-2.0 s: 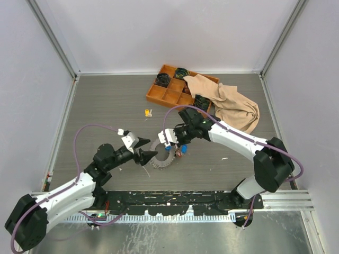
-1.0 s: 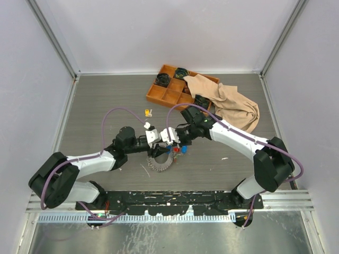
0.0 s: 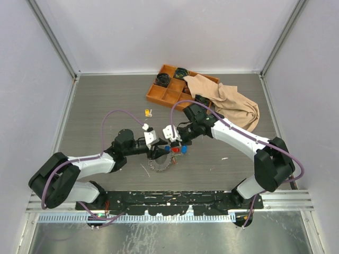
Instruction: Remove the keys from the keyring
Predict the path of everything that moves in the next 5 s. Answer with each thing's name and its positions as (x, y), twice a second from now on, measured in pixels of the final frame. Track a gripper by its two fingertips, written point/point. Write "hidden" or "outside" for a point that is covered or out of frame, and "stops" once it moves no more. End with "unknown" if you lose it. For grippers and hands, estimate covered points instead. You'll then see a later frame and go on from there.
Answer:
robot's left gripper: (168, 144)/(170, 151) (168, 146)/(170, 150) (168, 148)/(168, 148) (165, 147)/(166, 148) (164, 146)/(164, 147) (164, 147)/(164, 147) (162, 149)/(162, 150) (162, 149)/(162, 150) (164, 153)/(164, 153) stops
robot's right gripper: (171, 147)/(171, 146) (171, 147)/(171, 147) (170, 147)/(170, 146) (169, 148)/(168, 145) (170, 149)/(168, 144) (167, 147)/(166, 146) (168, 147)/(168, 147) (168, 147)/(168, 147) (170, 151)/(170, 151) (168, 154)/(168, 154) (167, 154)/(167, 154)

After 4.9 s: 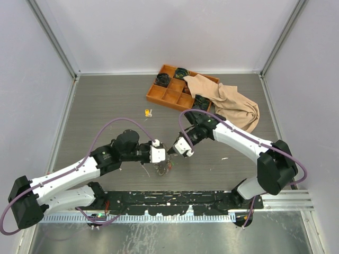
large metal keyring with blue tag: (164, 160) (161, 162) (161, 162) (163, 161) (166, 157) (165, 152) (165, 148) (166, 145) (164, 141) (167, 144) (169, 143)
robot's left gripper: (163, 152)/(163, 153) (162, 153)/(162, 154) (161, 151)/(161, 152) (161, 150)/(161, 151) (161, 150)/(161, 151) (161, 144)/(162, 144) (161, 142)/(161, 142) (164, 135)/(165, 136) (166, 132)/(167, 132) (169, 134)/(169, 134) (169, 134)/(170, 134)
robot's right gripper: (168, 154)/(168, 154) (166, 154)/(166, 154) (167, 155)/(166, 153) (170, 154)/(167, 150) (169, 154)/(166, 149) (174, 133)/(172, 127) (177, 143)/(175, 138) (174, 146)/(173, 141) (172, 141)/(172, 137) (170, 134)/(171, 128) (170, 135)/(171, 130)

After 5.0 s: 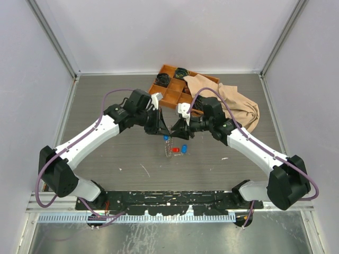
large metal keyring with blue tag: (169, 142) (170, 145) (169, 145) (167, 145) (165, 138) stops
robot's left gripper: (169, 134)/(170, 134) (169, 135)/(170, 134) (169, 135)/(170, 135) (166, 137)/(167, 136) (167, 131)/(167, 131) (164, 128)/(164, 127) (159, 128)/(160, 128) (160, 130)/(160, 129) (160, 132)/(161, 132) (161, 132)/(161, 131) (161, 129)/(161, 128)
robot's right gripper: (170, 135)/(171, 130) (170, 135)/(170, 131) (170, 133)/(170, 133) (169, 135)/(169, 135) (166, 128)/(166, 128) stops

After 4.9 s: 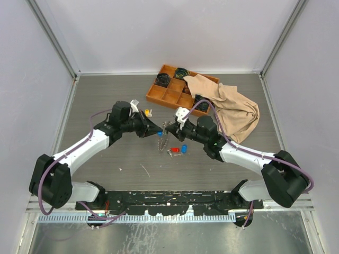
large metal keyring with blue tag: (164, 137) (161, 134) (155, 135) (155, 133) (159, 137) (160, 141) (163, 146) (165, 145) (166, 150) (164, 148) (163, 146)
robot's left gripper: (161, 130)/(161, 130) (159, 125)/(160, 125) (156, 126)/(157, 126) (156, 128)/(156, 128) (158, 132)/(159, 132) (160, 134)/(160, 134) (160, 137)/(160, 137) (162, 140)/(163, 140) (163, 141)/(163, 141) (162, 141)/(163, 141) (159, 143)/(160, 142)
robot's right gripper: (167, 127)/(167, 127) (166, 124)/(166, 122) (163, 130)/(168, 120) (164, 140)/(165, 127) (162, 140)/(164, 128) (164, 133)/(167, 124) (166, 133)/(168, 125) (164, 139)/(164, 129) (163, 139)/(163, 136) (164, 138)/(164, 138) (165, 137)/(165, 137)

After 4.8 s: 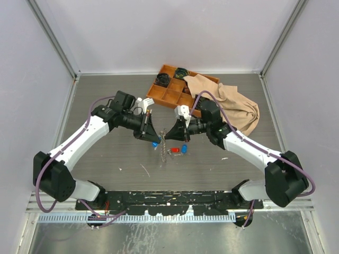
large metal keyring with blue tag: (163, 146) (164, 149) (161, 144) (155, 140) (153, 142) (156, 145) (162, 147) (164, 148) (165, 147) (166, 149) (166, 149)
robot's left gripper: (159, 142)/(160, 142) (160, 143)/(161, 143) (159, 139)/(159, 139) (153, 131)/(154, 131) (151, 132)/(151, 132) (151, 134)/(152, 134) (158, 138)/(158, 138) (161, 139)/(161, 139) stops
robot's right gripper: (165, 136)/(165, 136) (165, 139)/(165, 139) (162, 134)/(162, 134) (155, 128)/(156, 128) (161, 136)/(160, 128) (173, 121)/(172, 108) (169, 131)/(167, 124) (167, 134)/(165, 127) (165, 140)/(163, 136) stops

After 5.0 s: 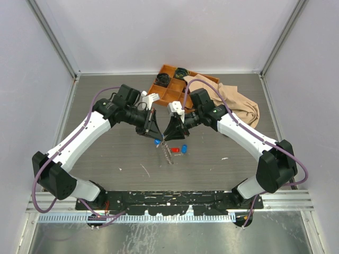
large metal keyring with blue tag: (166, 149) (166, 149) (166, 148) (167, 145) (167, 143) (167, 141) (168, 139) (167, 136) (163, 140) (163, 145) (166, 148)
robot's left gripper: (162, 139)/(163, 139) (162, 139)/(163, 139) (163, 139)/(163, 139) (163, 139)/(163, 139) (163, 133)/(164, 133) (164, 131)/(164, 131) (164, 130)/(164, 129) (165, 128)/(165, 128) (161, 132)/(162, 132) (159, 136)/(160, 136) (164, 141)/(164, 140)
robot's right gripper: (164, 140)/(163, 136) (164, 140)/(163, 135) (164, 138)/(163, 136) (164, 136)/(164, 136) (165, 130)/(165, 130) (167, 126)/(167, 126) (168, 127)/(168, 127) (169, 123)/(169, 123) (172, 125)/(174, 117) (173, 135)/(172, 124) (170, 141)/(168, 132)

